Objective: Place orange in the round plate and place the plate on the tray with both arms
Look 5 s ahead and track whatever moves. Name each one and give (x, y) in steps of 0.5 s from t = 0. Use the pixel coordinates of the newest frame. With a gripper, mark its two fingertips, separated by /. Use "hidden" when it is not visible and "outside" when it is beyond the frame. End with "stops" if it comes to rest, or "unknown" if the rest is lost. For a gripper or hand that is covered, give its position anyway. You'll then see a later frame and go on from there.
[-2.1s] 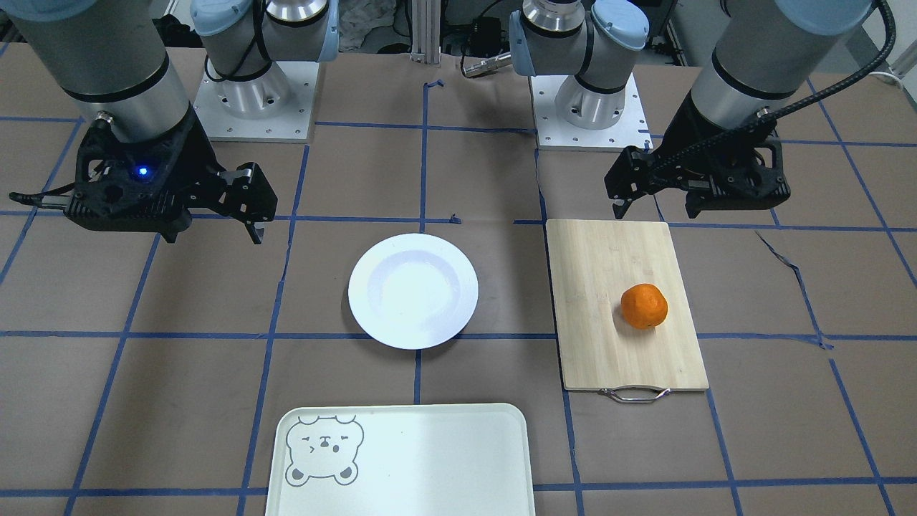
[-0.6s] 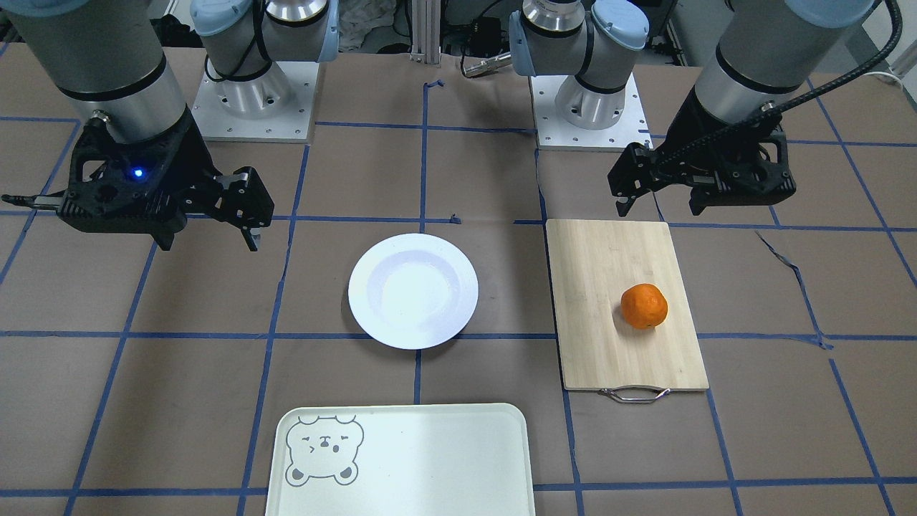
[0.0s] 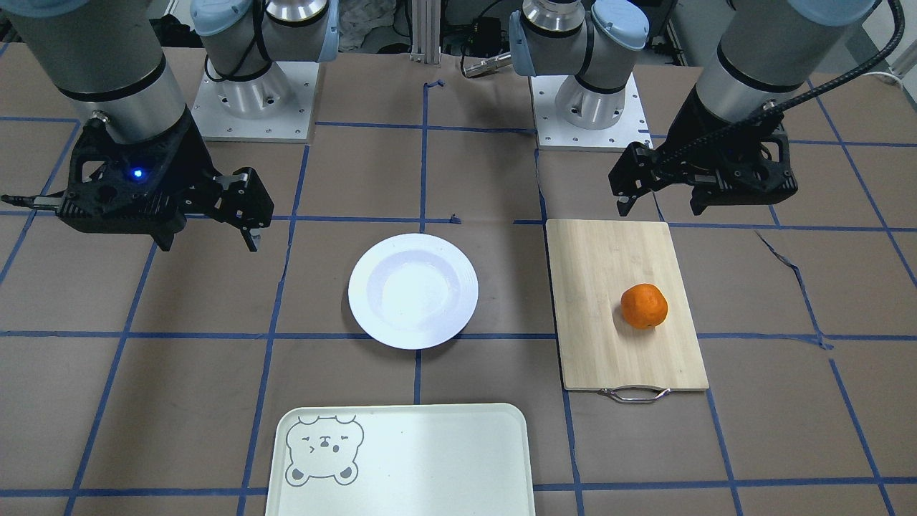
orange: (643, 305) (643, 305) (643, 305) (643, 305) (643, 305) (643, 305) (643, 306) (605, 301) (527, 291) (449, 280) (417, 285)
robot's left gripper: (690, 209)/(623, 211) (690, 209)/(624, 211) (714, 224)/(649, 230) (730, 257)/(674, 268) (696, 290)/(647, 299) (673, 304)/(627, 311) (662, 309)/(624, 314) (659, 317)/(624, 324) (559, 321)/(524, 335) (458, 288)/(422, 298) (439, 274)/(403, 282)

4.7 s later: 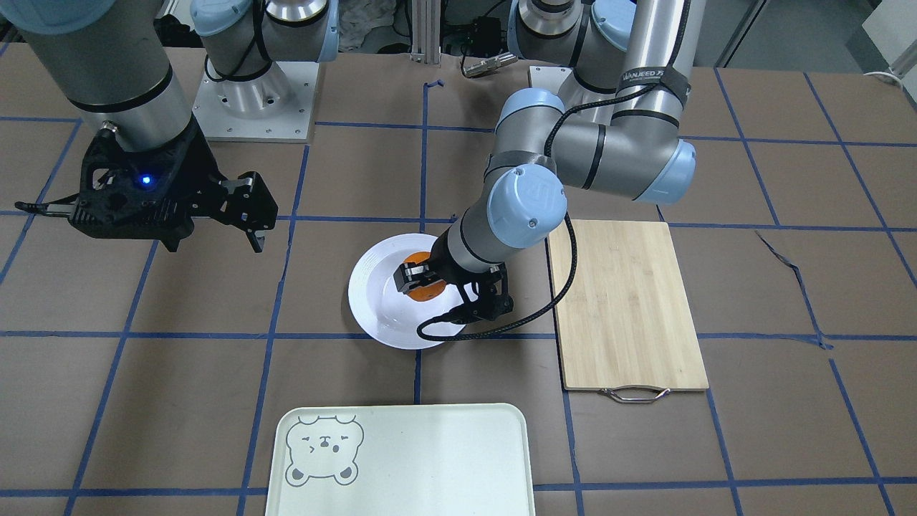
orange: (423, 277) (414, 290) (406, 303) (409, 306) (416, 305) (420, 304) (420, 304) (420, 304) (420, 304) (422, 311) (426, 326)
robot's left gripper: (445, 279)/(408, 287) (441, 278)/(398, 286) (481, 296)/(429, 303) (586, 289)/(529, 298) (695, 244)/(631, 253) (703, 231)/(638, 238) (700, 228)/(634, 234) (704, 225)/(638, 230) (701, 224)/(635, 230) (692, 226)/(627, 231) (689, 225)/(625, 230)
robot's right gripper: (259, 248)/(183, 247) (259, 247)/(183, 247) (266, 249)/(192, 249) (323, 277)/(263, 279) (360, 285)/(312, 287) (373, 290)/(330, 289) (391, 285)/(351, 282) (401, 284)/(362, 281) (396, 282)/(373, 280) (388, 287)/(380, 286) (382, 297)/(379, 297)

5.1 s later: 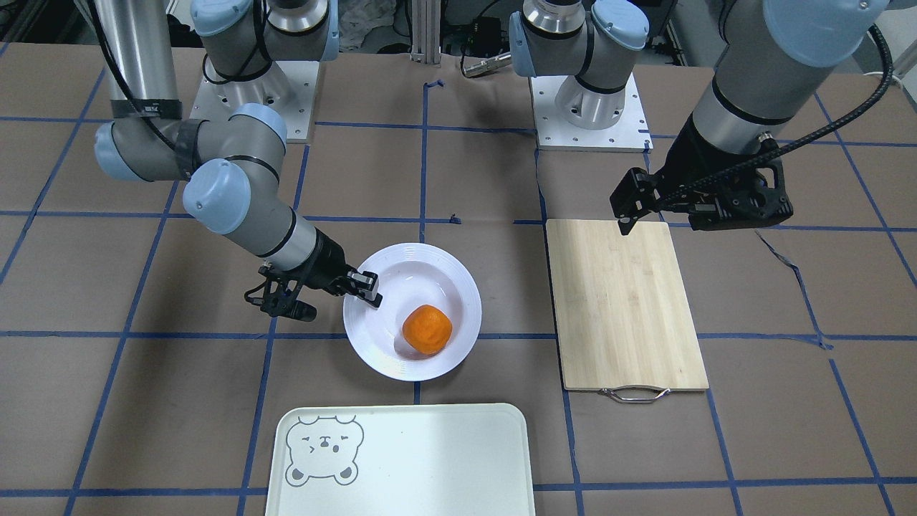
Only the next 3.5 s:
orange: (427, 328) (420, 404) (417, 452) (416, 479) (415, 506) (408, 502) (401, 499) (401, 499)
white round plate: (413, 311) (401, 385) (399, 430) (403, 454) (407, 477) stops
robot's right gripper: (379, 301)/(377, 301) (362, 349)/(360, 348) (356, 450)/(354, 449) (360, 467)/(356, 466) (353, 479)/(333, 472) (297, 455)/(236, 446) (243, 282)/(167, 275) (246, 224)/(167, 223)

